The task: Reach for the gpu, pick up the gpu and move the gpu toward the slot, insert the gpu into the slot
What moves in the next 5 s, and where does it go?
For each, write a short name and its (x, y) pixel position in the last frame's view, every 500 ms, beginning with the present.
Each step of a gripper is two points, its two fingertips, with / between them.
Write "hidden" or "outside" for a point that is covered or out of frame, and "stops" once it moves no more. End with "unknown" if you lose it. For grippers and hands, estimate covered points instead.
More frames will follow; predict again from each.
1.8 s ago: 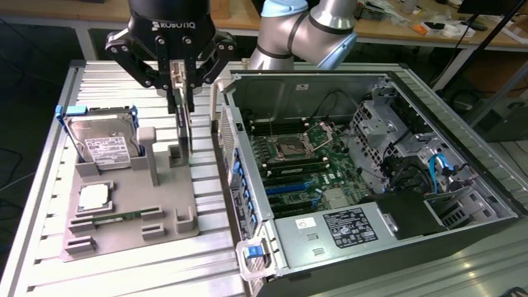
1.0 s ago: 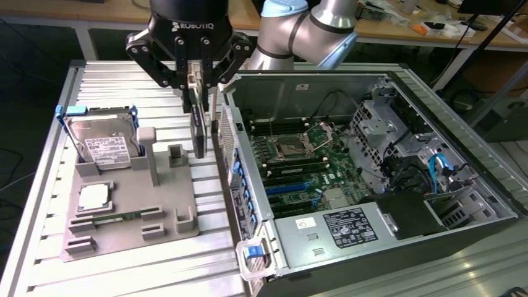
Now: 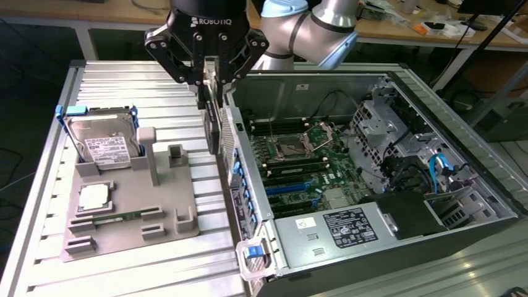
graphics card: (211, 110) (218, 110) (224, 110) (228, 110) (234, 109) (241, 109) (247, 109) (254, 109) (264, 108) (273, 108) (282, 108)
gripper: (216, 104)/(203, 105) (222, 103)/(209, 104) (227, 103)/(215, 104) (232, 103)/(220, 104) (237, 103)/(225, 104) (245, 102)/(233, 103) (252, 102)/(240, 103) (259, 102)/(247, 103) (269, 101)/(258, 102) (277, 101)/(266, 102) (286, 100)/(275, 101)

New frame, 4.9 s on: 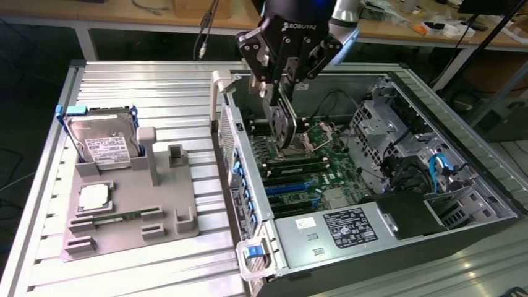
graphics card: (280, 108) (288, 108) (297, 107) (307, 106) (317, 106) (325, 105) (334, 104) (344, 104) (353, 104) stops
gripper: (283, 101)/(272, 102) (292, 100)/(281, 101) (300, 100)/(290, 101) (310, 99)/(299, 100) (320, 99)/(310, 100) (330, 99)/(320, 99) (339, 98)/(330, 99) (350, 98)/(340, 99) (359, 97)/(350, 98) stops

